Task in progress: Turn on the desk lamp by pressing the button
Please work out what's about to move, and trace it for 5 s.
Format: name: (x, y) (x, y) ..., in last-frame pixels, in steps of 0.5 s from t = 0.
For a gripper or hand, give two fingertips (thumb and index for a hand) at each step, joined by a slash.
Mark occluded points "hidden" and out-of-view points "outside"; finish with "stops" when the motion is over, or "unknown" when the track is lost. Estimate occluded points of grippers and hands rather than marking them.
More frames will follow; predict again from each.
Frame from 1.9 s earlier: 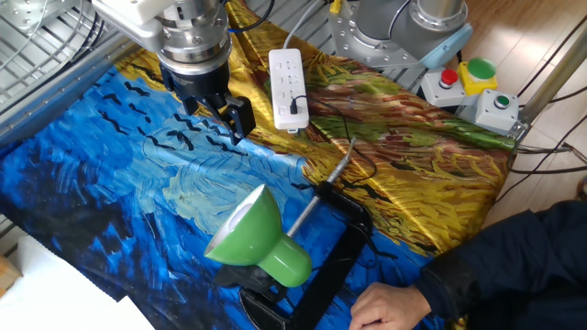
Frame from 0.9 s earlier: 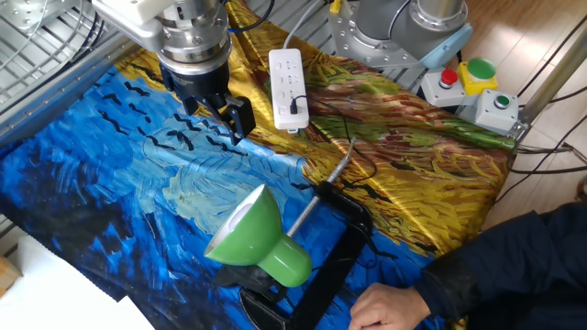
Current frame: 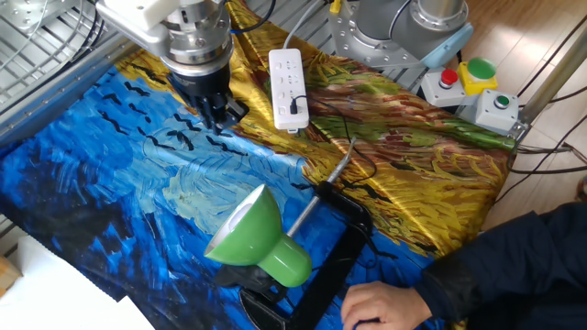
gripper: (217, 126)/(216, 126) (217, 125)/(216, 124) (217, 123)/(216, 123) (215, 120)/(214, 119) (202, 117)/(201, 117) (196, 124)/(196, 124) (192, 131)/(192, 131) (198, 133)/(198, 133) (195, 133)/(194, 133) (201, 124)/(201, 124) (202, 120)/(202, 120)

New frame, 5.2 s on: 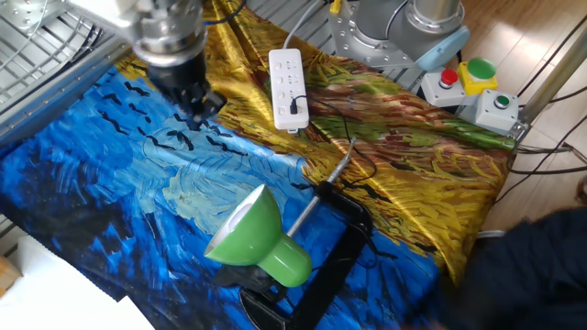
green desk lamp: (258, 244) (258, 244) (258, 244) (255, 243) (239, 231) (230, 226) (238, 235) (242, 240) (234, 239) (223, 241) (223, 241)
black C-clamp: (314, 253) (314, 253) (314, 253) (312, 252) (300, 247) (292, 245) (298, 248) (300, 250) (295, 251) (288, 254) (288, 254)
human hand: outside outside (420, 328)/(404, 322) (324, 307)/(302, 282) (307, 302)/(287, 278) (298, 300)/(278, 276) (309, 305)/(287, 283) (314, 308)/(291, 287) (307, 309)/(285, 293) (299, 313)/(278, 297) (299, 313)/(279, 295)
gripper: (198, 124)/(198, 124) (189, 158)/(188, 158) (203, 187)/(202, 186) (197, 193)/(197, 193) (199, 199)/(198, 198) (201, 199)/(200, 198) (202, 194)/(201, 194) (194, 195)/(194, 195) (190, 205)/(190, 205) (189, 206)/(188, 206) (188, 197)/(187, 197)

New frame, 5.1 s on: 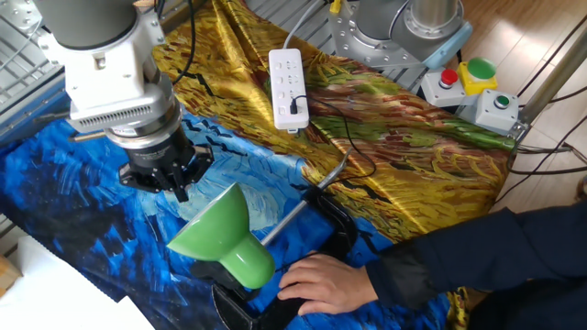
gripper: (187, 196)/(187, 196) (189, 211)/(189, 212) (184, 212)/(183, 212) (174, 213)/(174, 214) (182, 234)/(182, 235) (205, 245)/(204, 245) (213, 248)/(213, 248) (215, 251)/(214, 251) (214, 254)/(214, 254) (203, 244)/(203, 244) (195, 238)/(195, 238)

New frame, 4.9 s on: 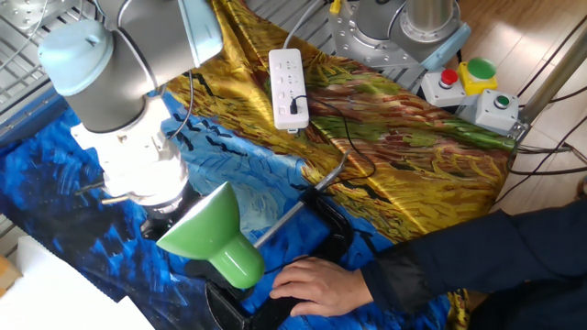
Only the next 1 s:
gripper: (198, 241)/(197, 241) (182, 200)/(181, 201) (177, 174)/(176, 174)

